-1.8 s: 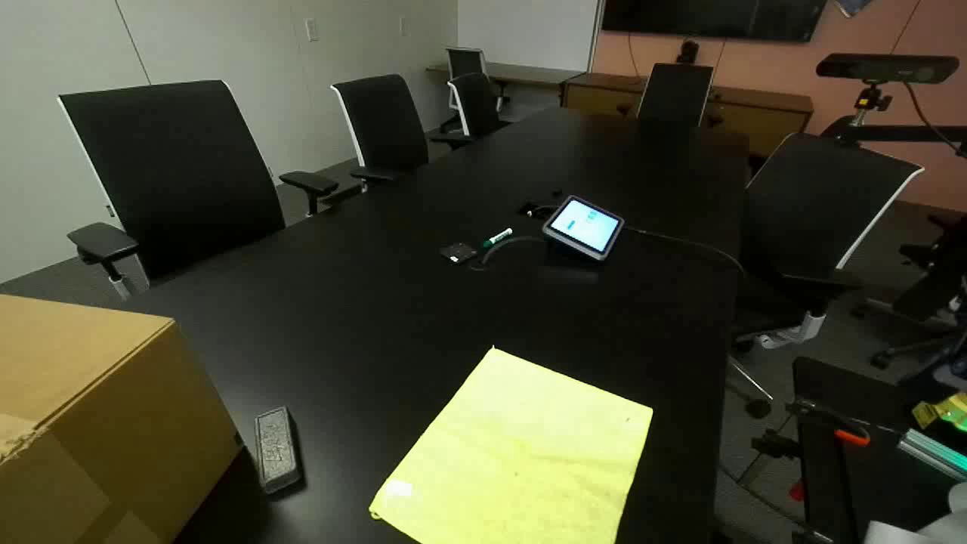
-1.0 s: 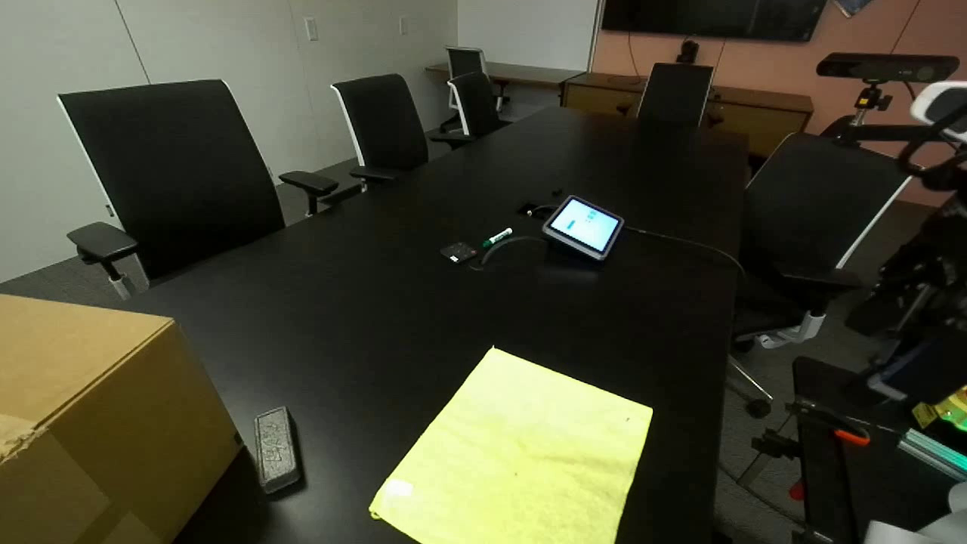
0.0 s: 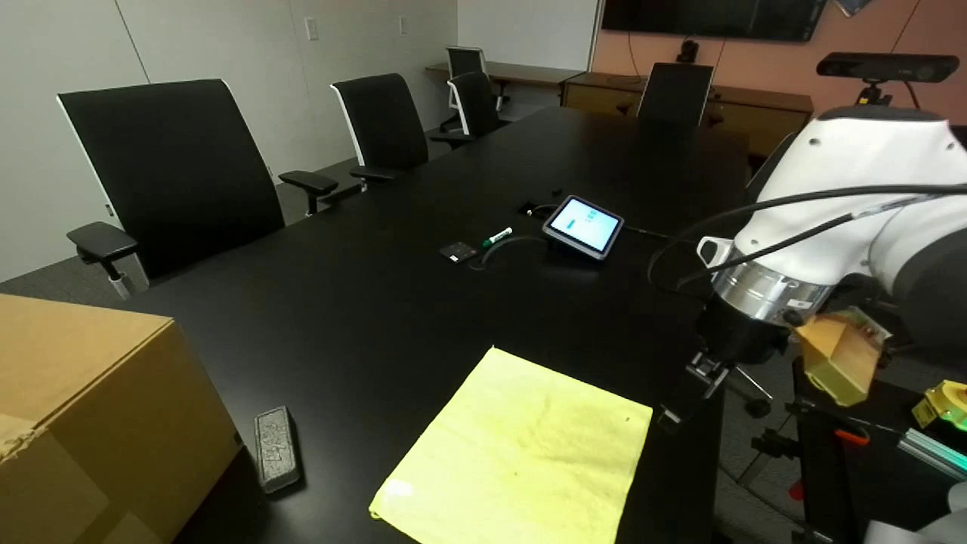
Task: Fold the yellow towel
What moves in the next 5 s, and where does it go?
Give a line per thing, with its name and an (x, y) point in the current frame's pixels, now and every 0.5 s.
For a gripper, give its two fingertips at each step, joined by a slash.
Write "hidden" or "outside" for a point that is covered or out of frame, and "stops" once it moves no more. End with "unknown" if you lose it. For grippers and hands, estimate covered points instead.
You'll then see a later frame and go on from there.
gripper: (697, 392)/(668, 426) (698, 423)/(662, 446) (706, 423)/(664, 432) (692, 416)/(653, 428) (667, 403)/(632, 418) (644, 389)/(612, 407) (637, 404)/(608, 429) (637, 407)/(608, 432) (628, 423)/(612, 439) (626, 431)/(624, 433) (619, 426)/(618, 428)

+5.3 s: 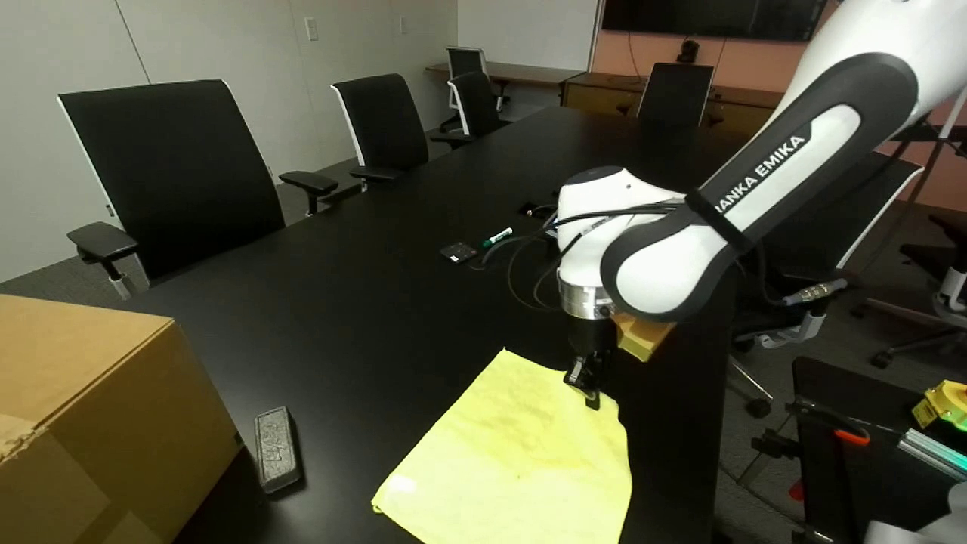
yellow towel: (518, 464) (502, 460) (494, 464) stops
gripper: (595, 404)/(594, 405) (559, 372)/(558, 373) (523, 355)/(520, 358) (523, 335)/(499, 353) (523, 389)/(497, 435) (536, 487)/outside (563, 526)/outside (579, 520)/outside (572, 512)/outside (571, 524)/outside (571, 525)/outside

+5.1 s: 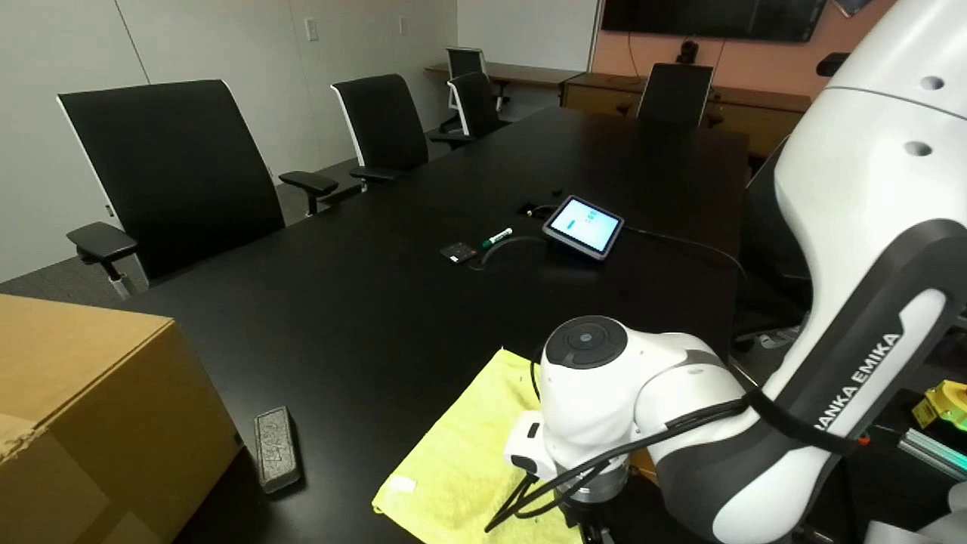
yellow towel: (493, 465) (494, 468) (486, 462) (478, 455) (472, 446) stops
gripper: (572, 526)/outside (576, 540)/outside (567, 507)/(570, 512) (526, 440)/(528, 443) (458, 388)/(460, 391) (419, 442)/(423, 445) (385, 417)/(409, 445) (434, 357)/(457, 410) (517, 355)/(521, 411) (600, 362)/(588, 418) (695, 353)/(679, 404)

